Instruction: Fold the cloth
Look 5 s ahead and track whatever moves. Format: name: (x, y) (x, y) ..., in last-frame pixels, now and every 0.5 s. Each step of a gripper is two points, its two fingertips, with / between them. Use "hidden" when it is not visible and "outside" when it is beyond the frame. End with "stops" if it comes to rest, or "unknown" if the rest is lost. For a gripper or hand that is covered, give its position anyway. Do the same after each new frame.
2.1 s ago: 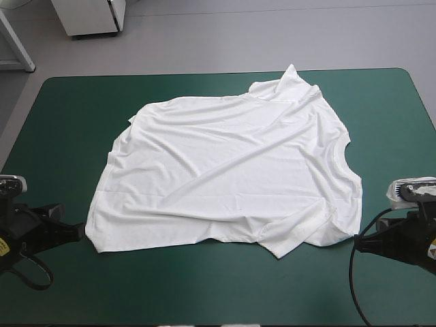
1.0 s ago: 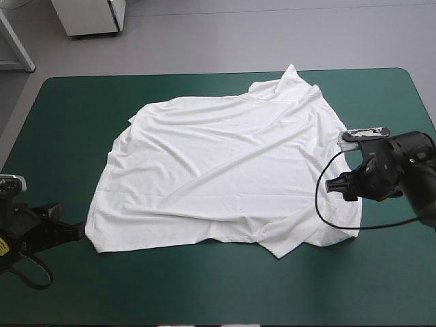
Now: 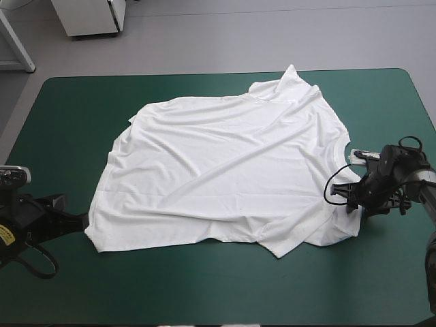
white T-shirt: (234, 171) (236, 171) (257, 167) (286, 160) (291, 155) stops
left gripper: (62, 197)/(66, 197) (62, 197)/(66, 197) (62, 197)/(66, 197) (63, 197)/(67, 197) (63, 197)/(67, 197) (63, 198)/(67, 198) (63, 201)/(67, 201) (80, 179)/(84, 180) (125, 139)/(134, 141) (155, 129)/(168, 133) (164, 133)/(176, 137)
right gripper: (349, 211)/(365, 215) (355, 197)/(363, 199) (380, 163)/(384, 163) (409, 121)/(413, 121) (403, 111)/(410, 112) (398, 100)/(418, 102) (395, 76)/(419, 81) (364, 145)/(387, 150) (345, 194)/(363, 201) (333, 197)/(349, 208) (323, 196)/(337, 207)

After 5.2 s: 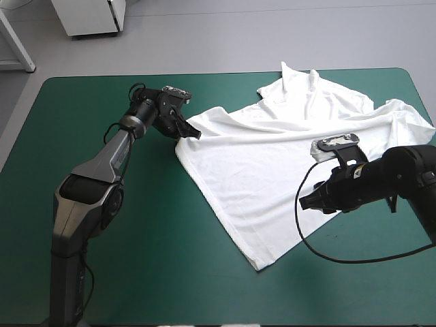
white T-shirt: (291, 155) (291, 155) (291, 155) (291, 155) (293, 148) (296, 123) (257, 118) (228, 120) (237, 147) (242, 179) (240, 191)
left gripper: (168, 134)/(178, 139) (172, 136)/(178, 139) (174, 137)/(178, 139) (174, 138)/(178, 140) (171, 128)/(175, 130) (159, 75)/(163, 77) (114, 33)/(119, 33) (68, 0)/(74, 0) (63, 2)/(69, 2) (153, 25)/(157, 27) (166, 78)/(171, 81)
right gripper: (318, 195)/(332, 207) (282, 236)/(298, 236) (253, 270)/(270, 259) (261, 257)/(270, 250) (272, 222)/(276, 219) (295, 126)/(300, 123) outside outside outside (330, 24)/(335, 24) (306, 78)/(313, 78)

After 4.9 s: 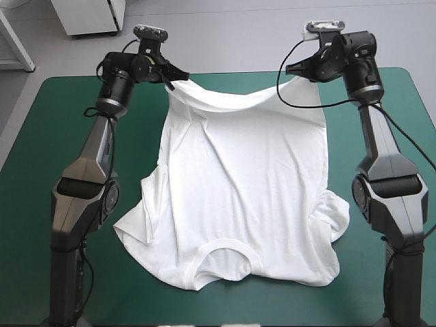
left gripper: (167, 78)/(171, 80) (162, 79)/(172, 82) (156, 79)/(174, 83) (145, 104)/(167, 109) (134, 154)/(156, 162) (125, 206)/(145, 217) (119, 225)/(137, 234) (115, 224)/(131, 231) (119, 225)/(127, 229) (122, 227)/(126, 229) (122, 227)/(126, 229)
right gripper: (307, 77)/(311, 77) (306, 82)/(318, 83) (305, 87)/(325, 88) (311, 114)/(334, 116) (325, 160)/(347, 164) (337, 181)/(356, 187) (340, 183)/(358, 190) (339, 183)/(358, 191) (335, 209)/(354, 215) (331, 231)/(349, 235) (329, 234)/(342, 235)

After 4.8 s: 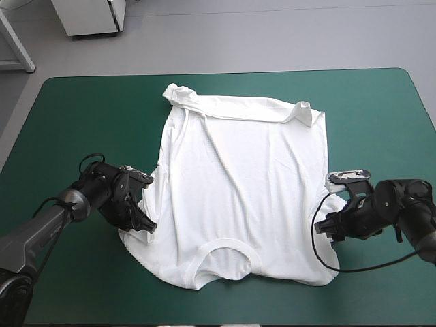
white T-shirt: (239, 193) (239, 193) (239, 177) (261, 136) (258, 134) (249, 159) (245, 167) stops
left gripper: (122, 227)/(126, 229) (122, 224)/(126, 226) (128, 168)/(133, 170) (98, 53)/(103, 56) (65, 5)/(71, 6) (116, 21)/(121, 22) (167, 58)/(173, 60) (171, 80)/(180, 82) (170, 90)/(185, 91) (155, 80)/(177, 82) (132, 140)/(153, 146)
right gripper: (329, 235)/(346, 238) (330, 229)/(336, 229) (334, 173)/(339, 174) (379, 56)/(385, 55) (408, 5)/(415, 5) (354, 39)/(359, 39) (308, 78)/(316, 79) (307, 85)/(321, 86) (308, 85)/(328, 87) (317, 83)/(338, 85) (329, 113)/(350, 116)

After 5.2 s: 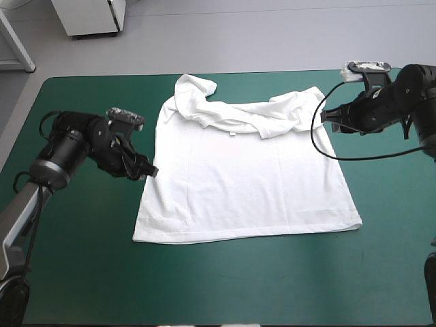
white T-shirt: (245, 168) (245, 168) (245, 168) (245, 168) (245, 168) (245, 168) (245, 167) (249, 148) (279, 123) (249, 123) (239, 171)
left gripper: (123, 172)/(144, 178) (128, 218)/(147, 224) (128, 229)/(145, 234) (131, 237)/(143, 240) (134, 237)/(142, 240) (137, 235)/(141, 237) (139, 221)/(144, 224) (145, 164)/(149, 166) (116, 55)/(121, 57) (53, 1)/(60, 1) outside
right gripper: (334, 128)/(354, 131) (346, 163)/(366, 167) (354, 170)/(374, 174) (352, 179)/(372, 183) (348, 203)/(366, 206) (344, 220)/(360, 223) (347, 215)/(354, 216) (359, 166)/(364, 166) (398, 55)/(404, 54) outside outside

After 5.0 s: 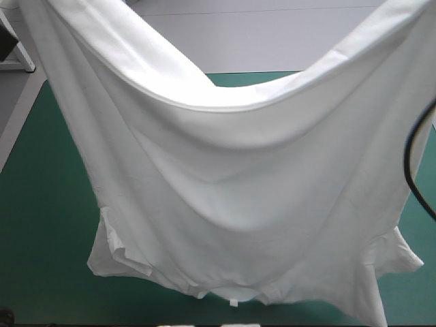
white T-shirt: (238, 174) (239, 123) (240, 66) (241, 109) (242, 151) (243, 192) (243, 197) (243, 200) stops
left gripper: outside outside outside outside outside (135, 281)/(139, 283) (129, 273)/(140, 276) (125, 265)/(140, 268) (122, 266)/(137, 269) (121, 290)/(136, 292) (127, 294)/(134, 296)
right gripper: outside outside outside outside outside (348, 280)/(353, 282) (343, 268)/(354, 273) (339, 257)/(356, 264) (341, 252)/(358, 259) stops

